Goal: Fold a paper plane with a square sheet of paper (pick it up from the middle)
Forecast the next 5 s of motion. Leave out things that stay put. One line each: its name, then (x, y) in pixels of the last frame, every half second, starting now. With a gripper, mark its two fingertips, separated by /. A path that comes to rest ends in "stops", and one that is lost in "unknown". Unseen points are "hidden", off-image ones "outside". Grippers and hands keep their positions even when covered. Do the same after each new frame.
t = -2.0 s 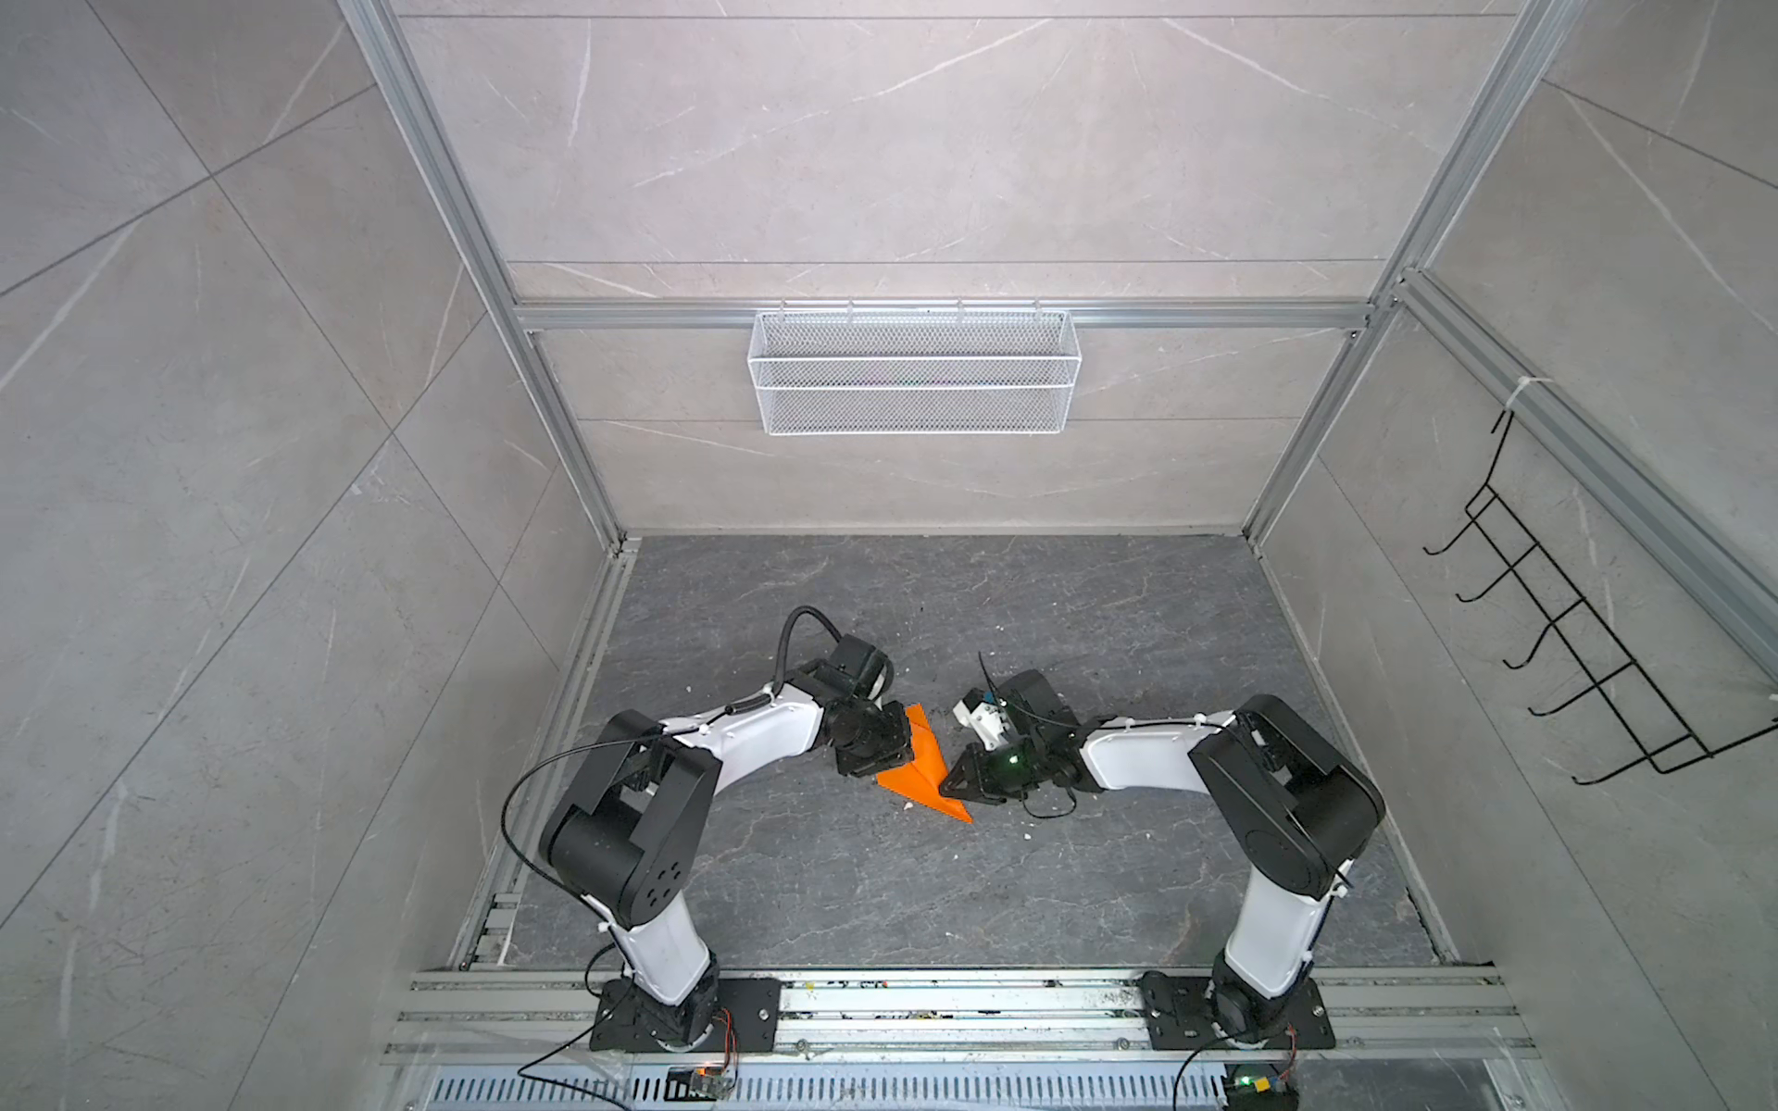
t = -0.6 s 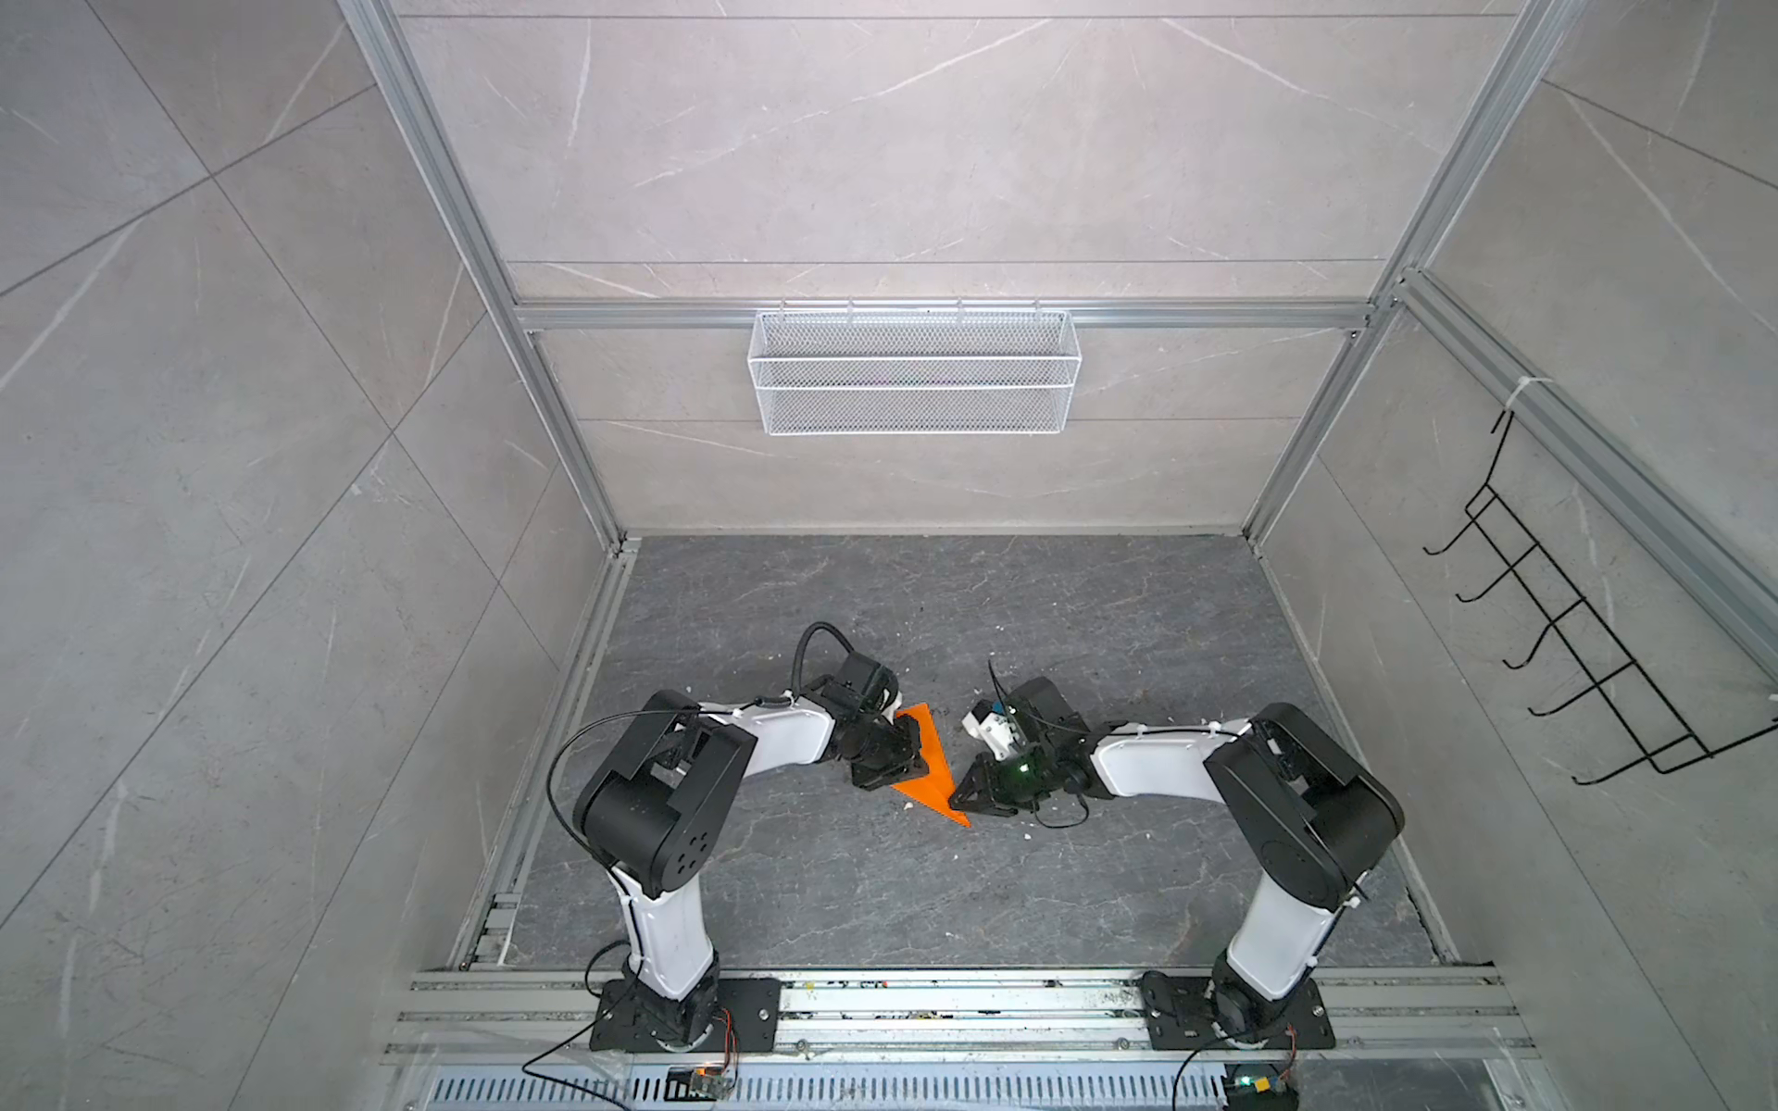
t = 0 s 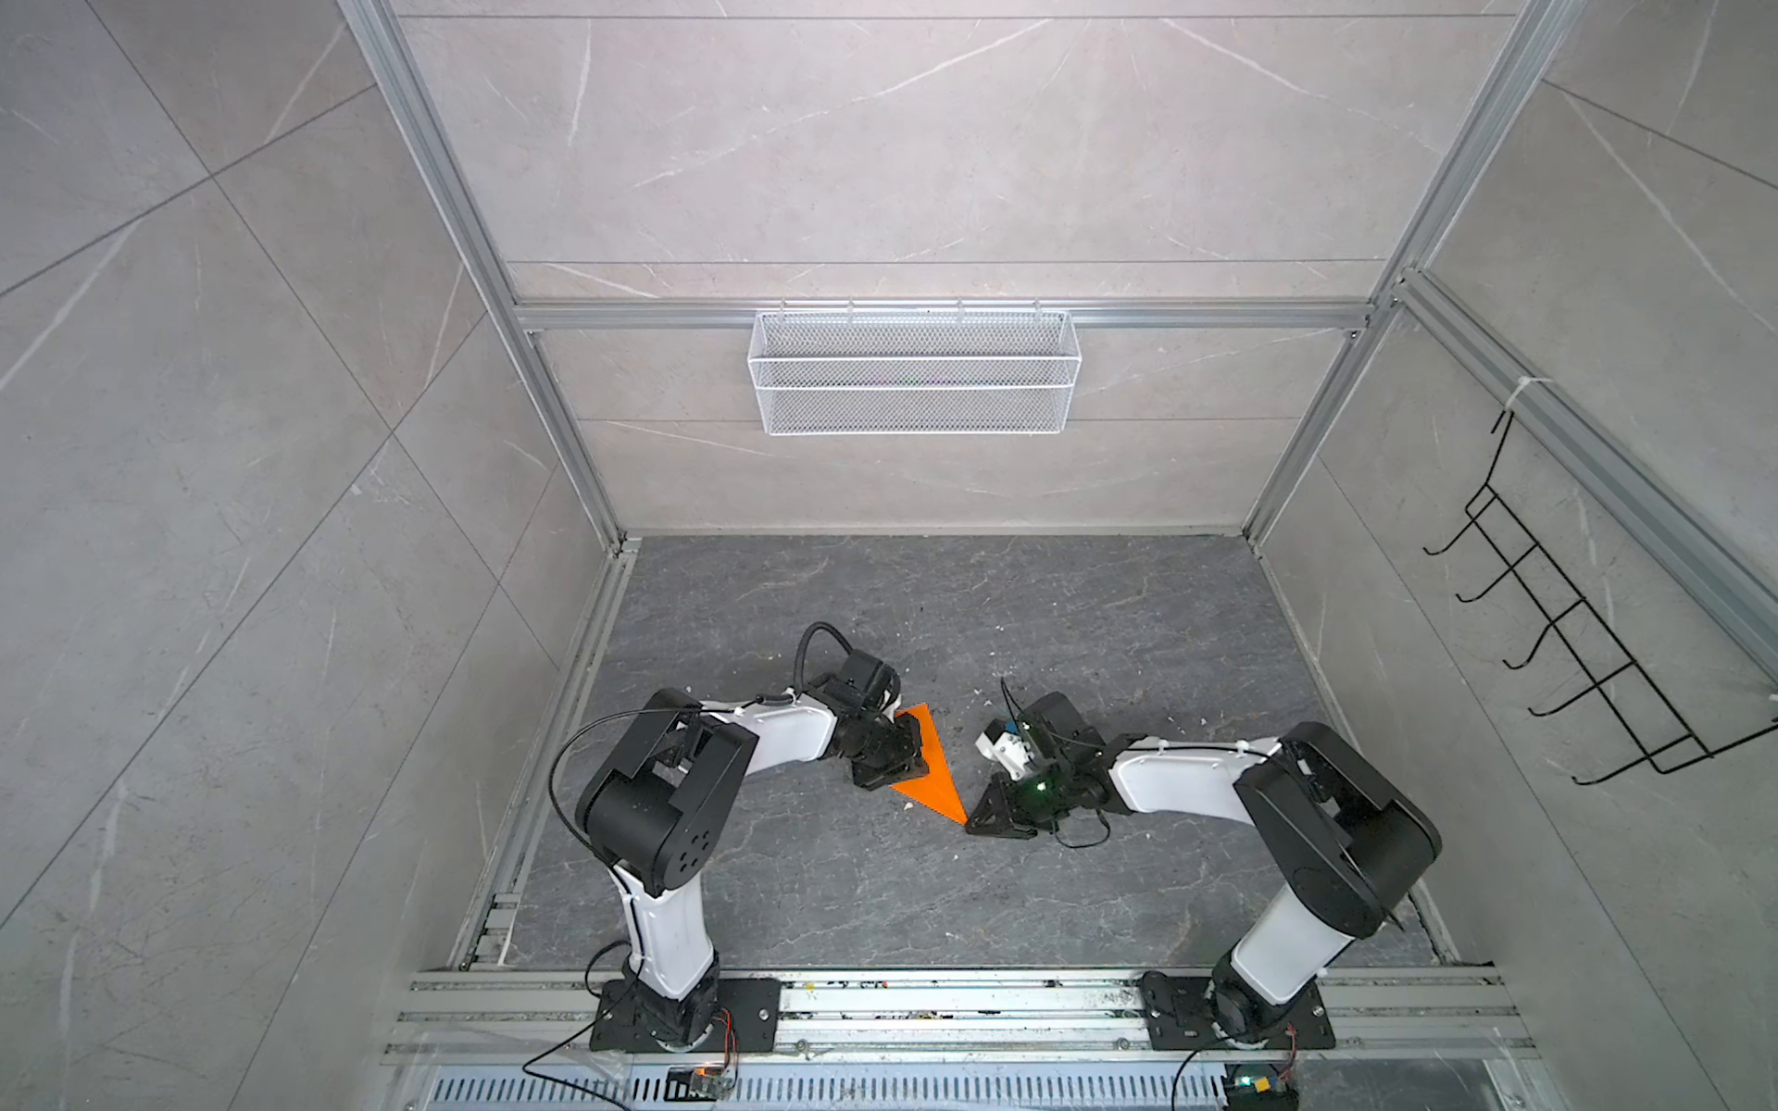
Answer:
left gripper: (928, 772)/(928, 764) (924, 767)/(924, 759) (920, 762)/(920, 754) (908, 743)/(908, 735) (899, 737)/(899, 728) (897, 736)/(897, 728) (901, 733)/(901, 724) (910, 750)/(910, 742) (911, 760)/(911, 752) (899, 741)/(899, 733) (886, 724)/(886, 715)
right gripper: (967, 822)/(972, 830) (958, 808)/(963, 817) (949, 794)/(955, 803) (945, 789)/(951, 798) (942, 789)/(948, 797) (927, 772)/(933, 780) stops

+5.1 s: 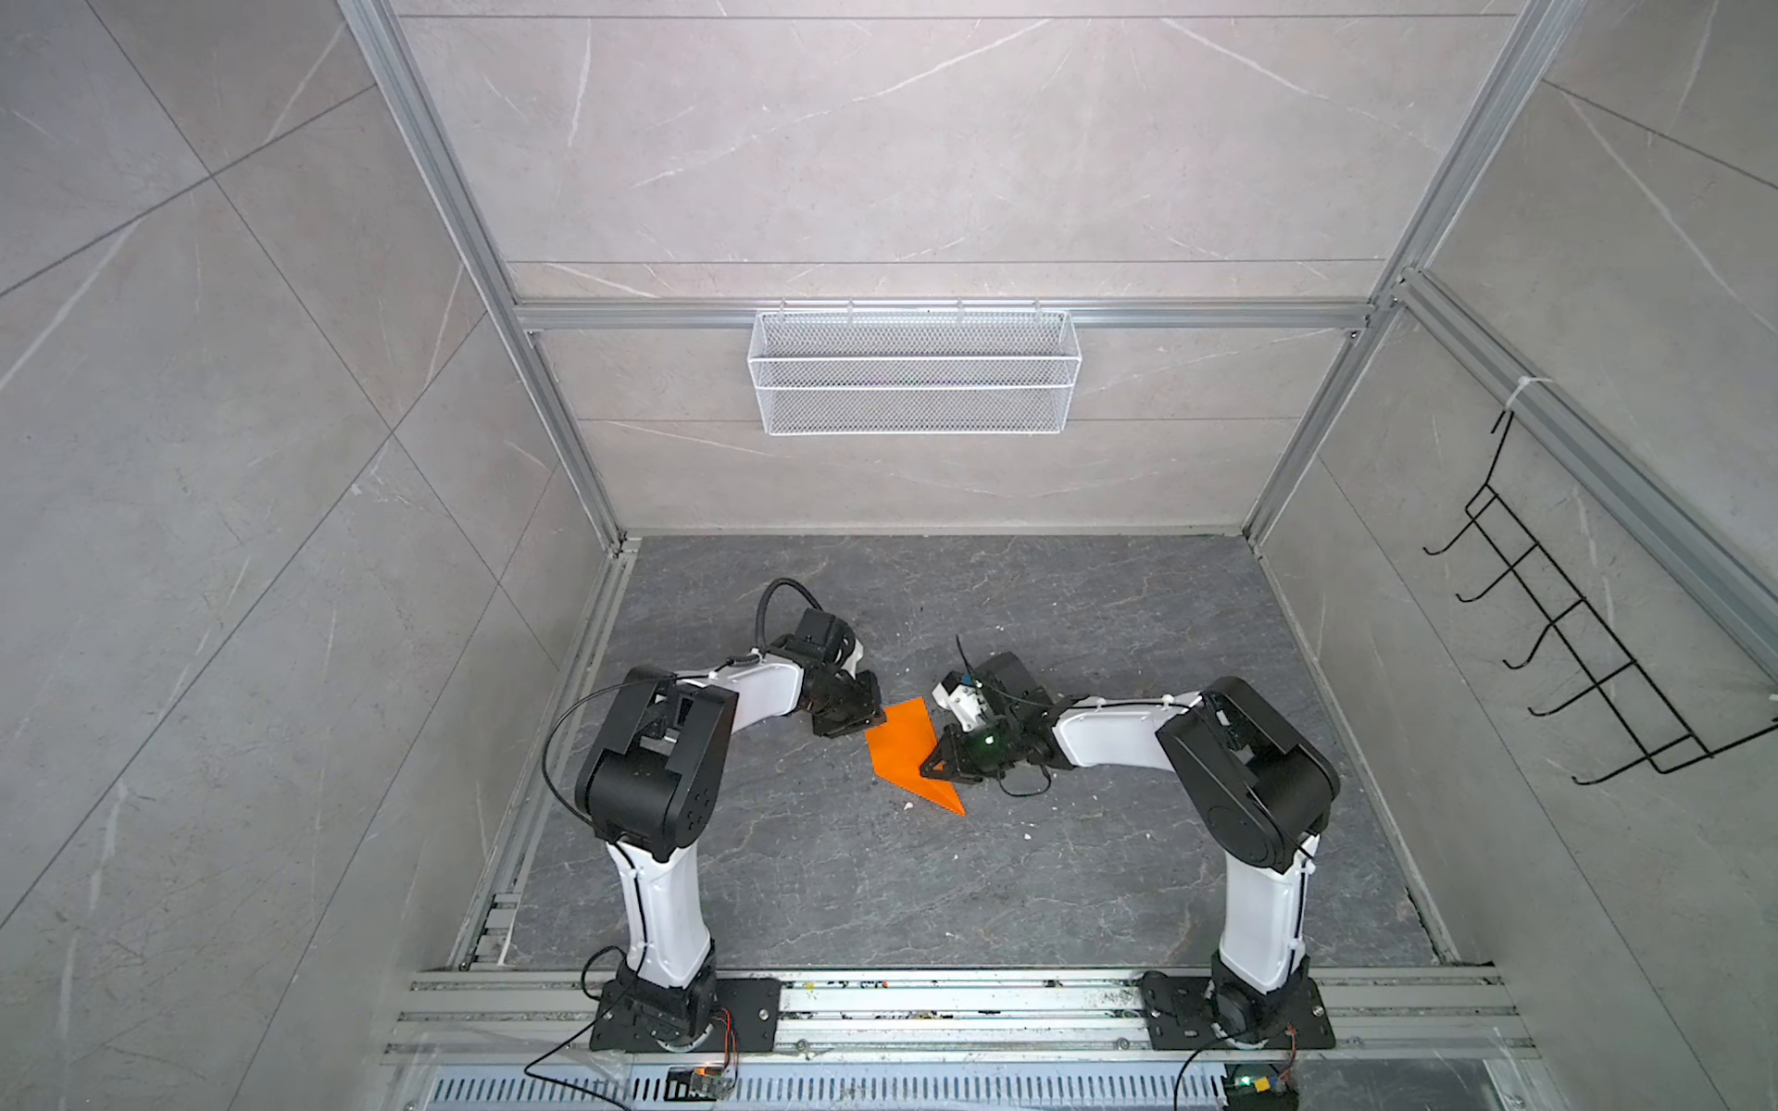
left gripper: (883, 722)/(883, 714) (897, 733)/(900, 725) (900, 744)/(903, 736) (895, 736)/(899, 727) (879, 720)/(885, 712) (847, 694)/(853, 686) (880, 714)/(884, 705) (905, 728)/(908, 717) stops

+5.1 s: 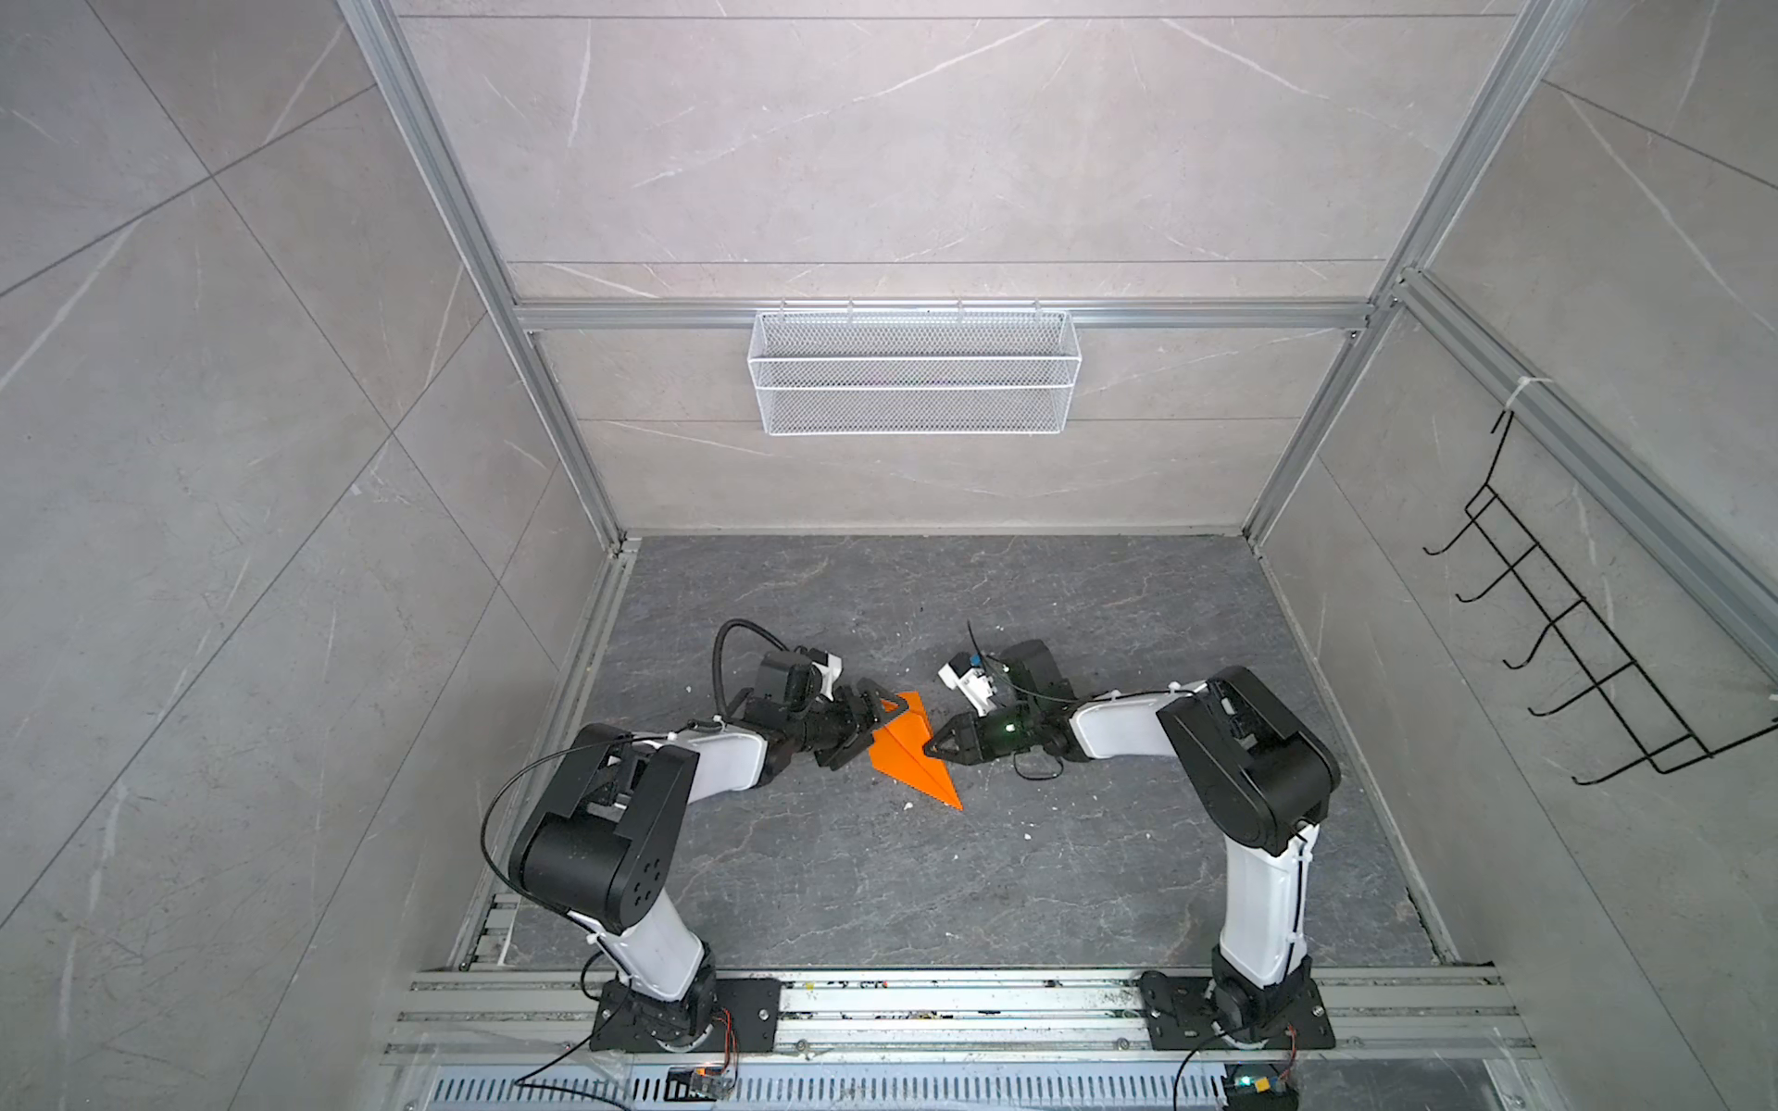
orange folded paper: (911, 750) (898, 716) (891, 695) (888, 689) (870, 693) (839, 700) hidden hidden (882, 722) (903, 722) (903, 722)
left gripper: (897, 717)/(906, 705) (899, 698)/(906, 687) (900, 683)/(904, 672) (899, 677)/(901, 666) (881, 684)/(883, 673) (867, 696)/(872, 686) (913, 712)/(919, 704) (937, 729)/(944, 720) (951, 739)/(958, 730) (928, 746)/(933, 738) (886, 752)/(889, 744)
right gripper: (922, 747)/(928, 755) (915, 713)/(918, 721) (910, 695)/(913, 703) (912, 690)/(916, 699) (946, 675)/(959, 697) (1015, 658)/(1037, 704) (1046, 672)/(1056, 718) (1051, 678)/(1059, 722) (1047, 680)/(1057, 724) (997, 695)/(1011, 730) (914, 723)/(920, 736)

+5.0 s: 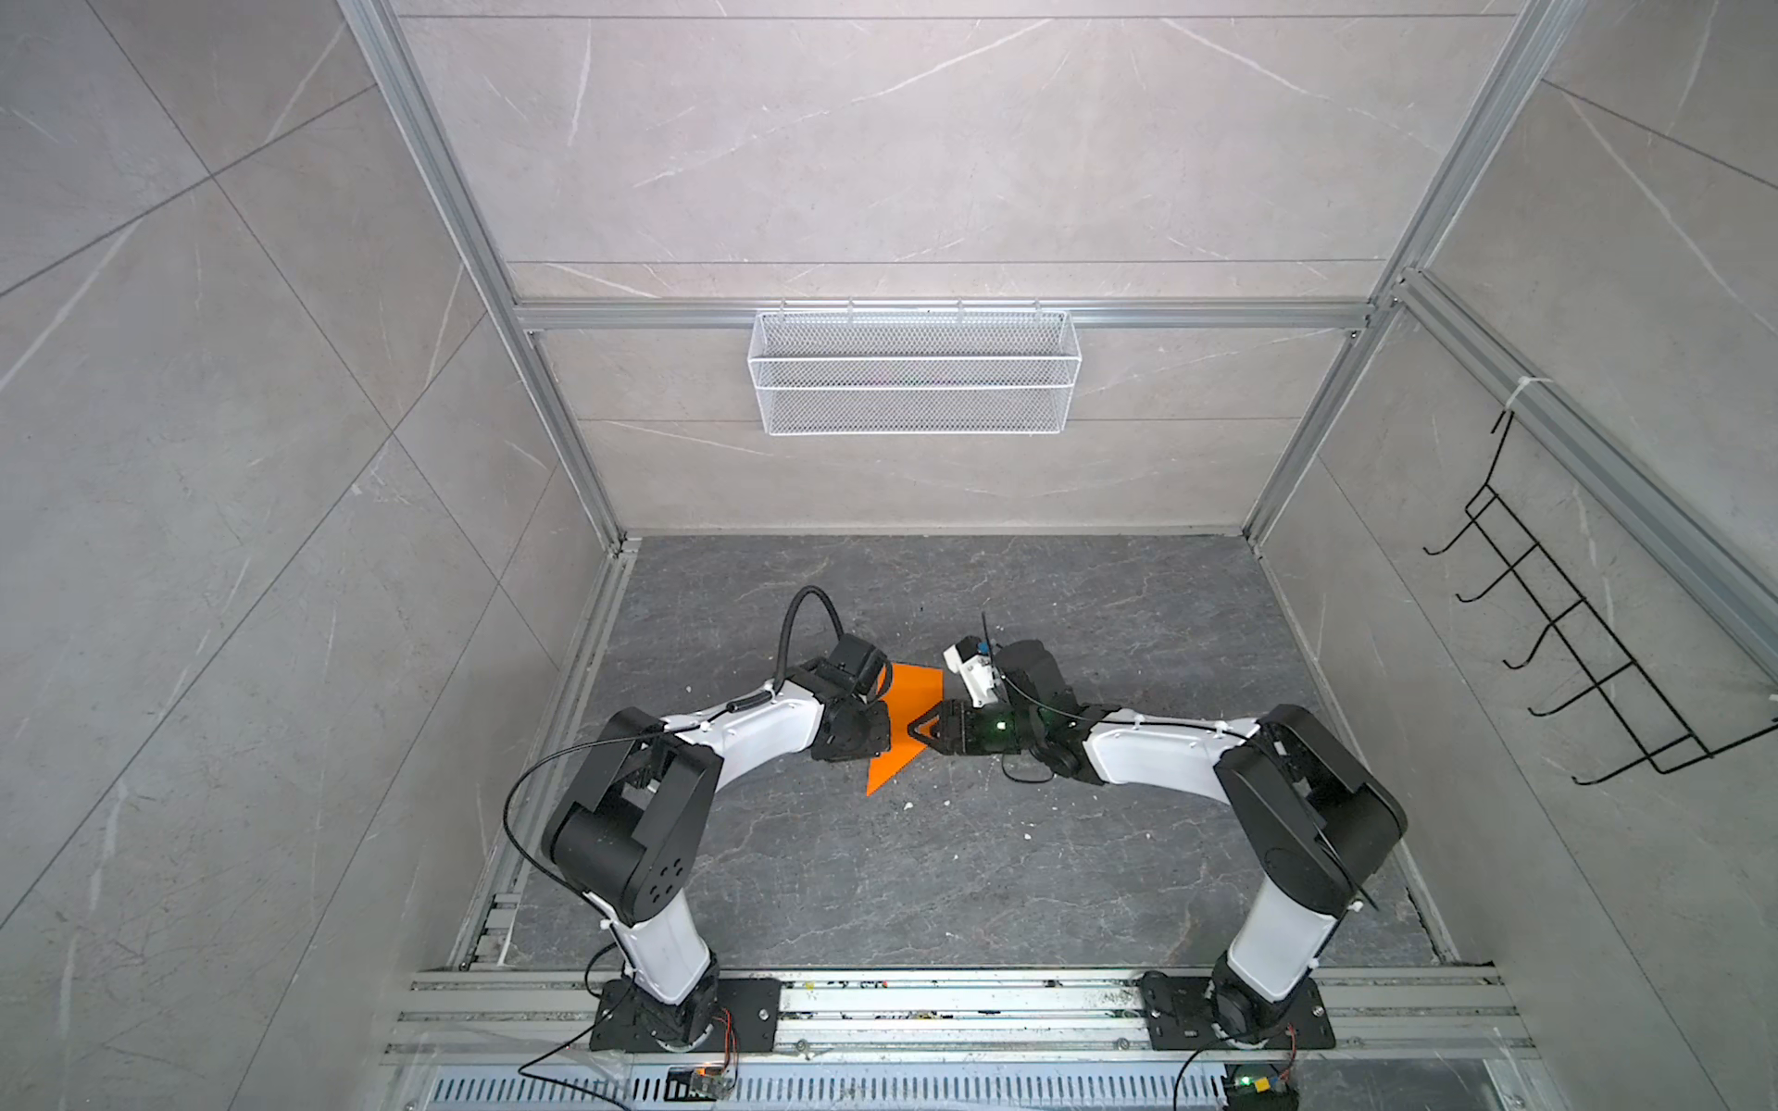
orange folded paper: (903, 722) (903, 722) (920, 725) (947, 731) (975, 737) (986, 739) stops
left gripper: (883, 753)/(886, 744) (885, 753)/(888, 744) (898, 755)/(901, 747) (919, 760)/(920, 752) (939, 765)/(940, 756) (945, 767)/(945, 759) (941, 769)/(941, 760) (939, 768)/(939, 760) (939, 767)/(939, 759) (939, 767)/(939, 758) (964, 760)/(967, 749)
right gripper: (908, 725)/(914, 736) (895, 731)/(900, 742) (903, 735)/(909, 746) (927, 739)/(933, 749) (952, 743)/(957, 752) (979, 734)/(984, 743) (1008, 715)/(1013, 726) (1011, 721)/(1022, 735) (997, 743)/(1018, 761) (978, 750)/(1000, 767) (992, 745)/(1009, 762)

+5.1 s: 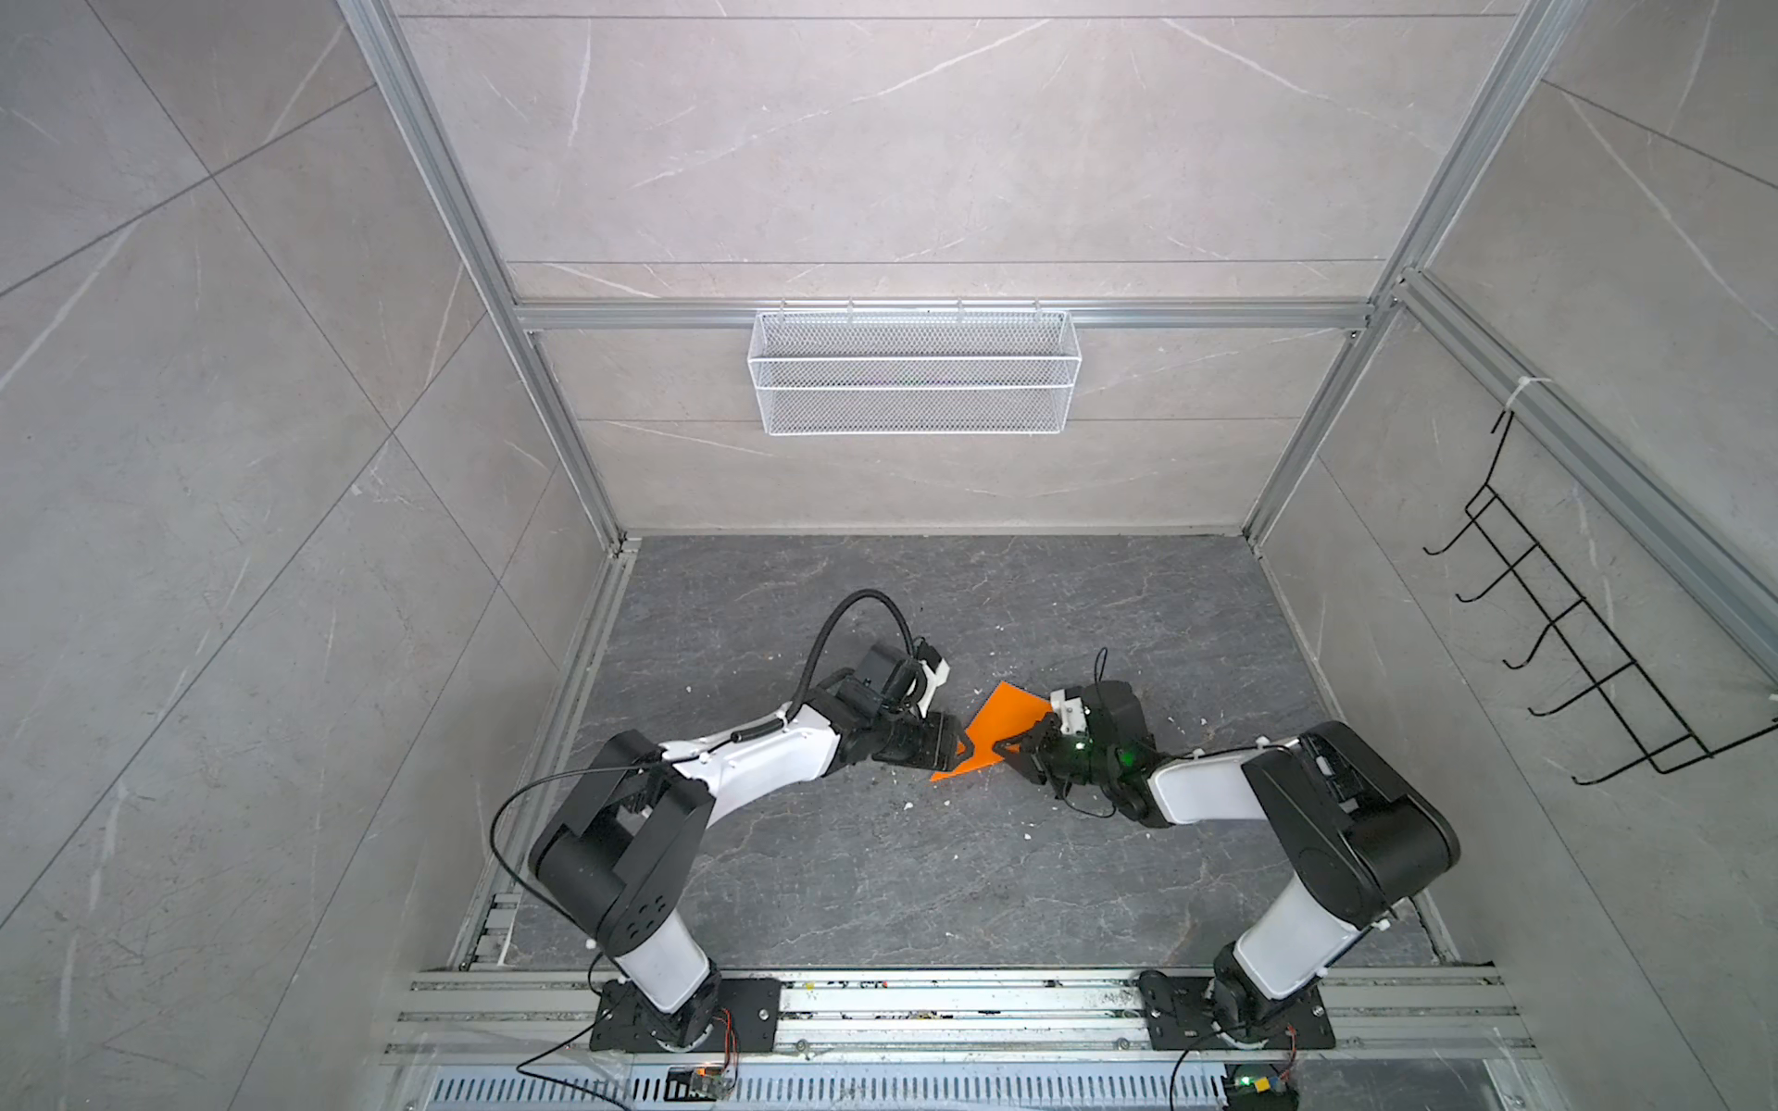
orange folded paper: (997, 730) (1007, 730) (1012, 728) (1018, 732) (1022, 737) (1027, 743) (1031, 747) (1032, 747) (1029, 746) (1011, 742) (1008, 742)
left gripper: (970, 758)/(972, 747) (981, 776)/(992, 759) (980, 779)/(994, 760) (976, 776)/(992, 756) (978, 780)/(993, 761) (981, 785)/(994, 766) (984, 789)/(995, 770) (988, 790)/(998, 771) (988, 792)/(997, 772) (975, 794)/(986, 772) (972, 794)/(983, 772)

